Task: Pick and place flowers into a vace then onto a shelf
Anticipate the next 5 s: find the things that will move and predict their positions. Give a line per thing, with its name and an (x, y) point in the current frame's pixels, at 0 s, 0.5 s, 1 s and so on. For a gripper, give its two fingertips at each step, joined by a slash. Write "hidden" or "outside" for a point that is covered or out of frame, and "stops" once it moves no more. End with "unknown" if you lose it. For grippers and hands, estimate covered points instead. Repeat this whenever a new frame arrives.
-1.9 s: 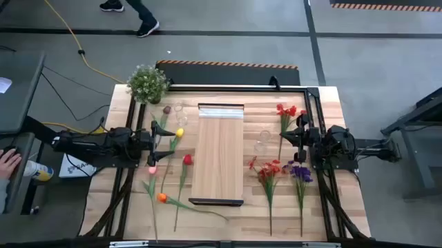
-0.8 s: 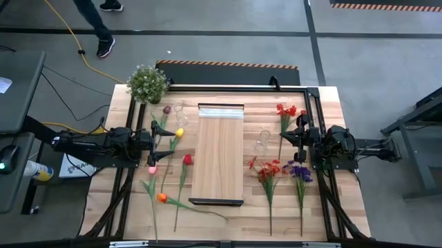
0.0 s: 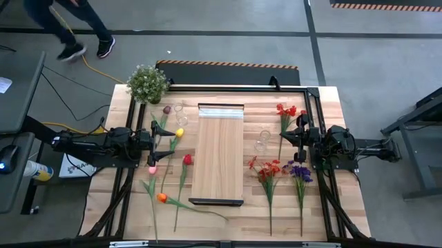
robot's left gripper: (174, 135)/(173, 154) (174, 135)/(173, 154) (172, 133)/(167, 146) (152, 117)/(144, 134) (142, 106)/(132, 124) (142, 100)/(131, 119) (141, 100)/(131, 119) (142, 98)/(132, 116) (144, 99)/(139, 114) (147, 99)/(142, 114) (150, 97)/(151, 112)
robot's right gripper: (280, 133)/(280, 133) (280, 133)/(280, 133) (283, 131)/(283, 131) (330, 125)/(330, 125) (349, 107)/(349, 107) (340, 97)/(340, 97) (341, 97)/(341, 97) (341, 97)/(341, 97) (338, 98)/(338, 98) (332, 92)/(332, 92) (324, 88)/(324, 88)

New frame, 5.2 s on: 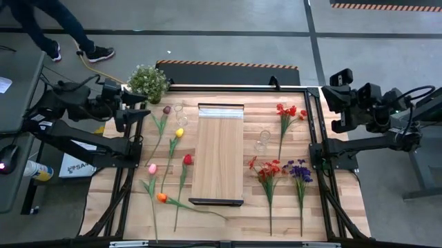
robot's left gripper: (150, 99)/(153, 113) (144, 117)/(155, 124) (142, 128)/(158, 134) (147, 136)/(163, 143) (151, 137)/(165, 141) (153, 135)/(166, 136) (156, 133)/(169, 133) (153, 134)/(167, 135) (157, 136)/(163, 135) (156, 137)/(158, 137) (153, 131)/(155, 131)
robot's right gripper: (322, 87)/(322, 87) (319, 83)/(319, 83) (313, 87)/(313, 87) (312, 88)/(312, 88) (312, 88)/(312, 88) (312, 92)/(312, 92) (312, 93)/(312, 93) (311, 95)/(311, 95) stops

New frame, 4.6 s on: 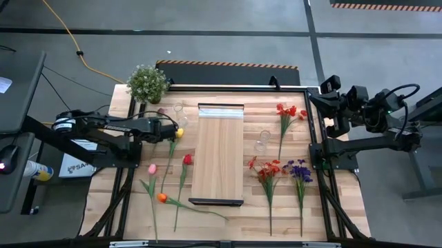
dark purple tulip: (157, 131) (158, 118) (159, 105) (175, 75) (182, 62) (181, 56) (178, 65) (165, 74) (158, 73) (164, 71) (171, 71)
robot's left gripper: (155, 138)/(156, 138) (154, 128)/(155, 128) (159, 112)/(160, 113) (182, 79)/(183, 80) (190, 68)/(191, 69) (188, 65)/(189, 67) (193, 75)/(194, 77) (172, 83)/(173, 84) (165, 80)/(166, 81) (175, 76)/(176, 77) (182, 79)/(183, 80)
robot's right gripper: (309, 97)/(309, 97) (309, 97)/(309, 97) (309, 97)/(309, 97) (306, 99)/(306, 99) (305, 100)/(305, 99) (305, 100)/(305, 99) (305, 100)/(305, 100) (304, 99)/(304, 99) (295, 101)/(295, 101) stops

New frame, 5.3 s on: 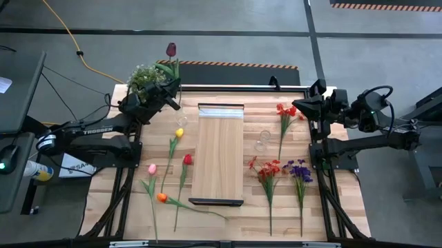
dark purple tulip: (171, 72) (172, 74) (172, 77) (169, 82) (171, 86) (175, 91) (179, 99) (177, 104) (176, 104) (178, 108) (184, 108)
robot's left gripper: (180, 79)/(181, 80) (181, 81)/(182, 82) (177, 85)/(178, 86) (176, 91)/(177, 92) (178, 93)/(180, 95) (181, 97)/(182, 99) (183, 104)/(186, 106) (183, 103)/(186, 106) (180, 106)/(184, 108) (177, 109)/(182, 113) (170, 113)/(175, 116)

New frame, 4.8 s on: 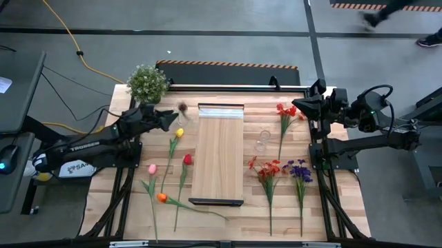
dark purple tulip: (180, 112) (189, 102) (191, 107) stops
robot's left gripper: (173, 112)/(178, 115) (171, 116)/(174, 120) (172, 125)/(168, 129) (166, 122)/(158, 128) (163, 119)/(157, 126) (167, 122)/(168, 126) (160, 133)/(165, 137) (159, 151)/(168, 156) (156, 157)/(167, 163) (161, 162)/(172, 166) (161, 158)/(172, 161)

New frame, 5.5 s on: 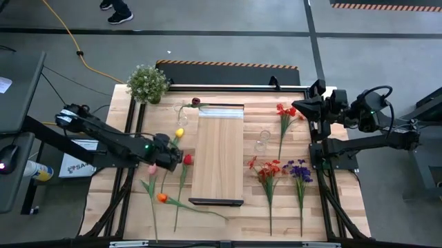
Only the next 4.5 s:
yellow tulip: (172, 153) (172, 153) (172, 153) (172, 153) (171, 153) (169, 150) (166, 143) (164, 129) (162, 103) (153, 84)
robot's left gripper: (166, 150)/(176, 153) (166, 151)/(176, 153) (167, 151)/(176, 154) (167, 151)/(176, 154) (167, 152)/(170, 153) (172, 151)/(173, 151) (167, 142)/(168, 142) (162, 127)/(164, 127) (163, 104)/(165, 104) (153, 78)/(155, 78)

